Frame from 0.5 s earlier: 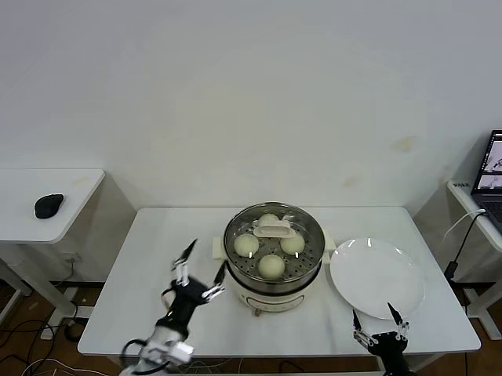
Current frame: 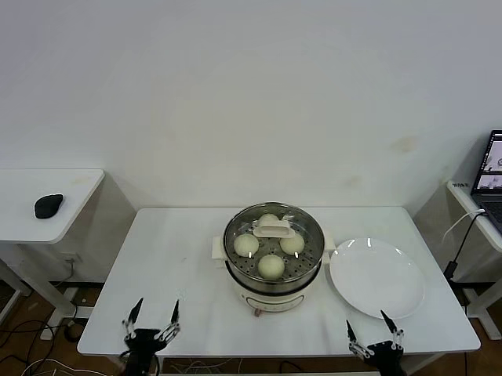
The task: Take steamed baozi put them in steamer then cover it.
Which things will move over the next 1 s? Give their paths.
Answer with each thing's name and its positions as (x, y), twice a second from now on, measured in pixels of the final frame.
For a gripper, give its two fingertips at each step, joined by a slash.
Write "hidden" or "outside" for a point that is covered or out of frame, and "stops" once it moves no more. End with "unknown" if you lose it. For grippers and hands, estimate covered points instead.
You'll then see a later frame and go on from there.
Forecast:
robot's left gripper: (144, 299)/(179, 301) (131, 322)/(165, 320) (127, 326)/(161, 324)
robot's right gripper: (385, 315)/(352, 323) (379, 319)/(346, 328) (375, 320)/(342, 330)

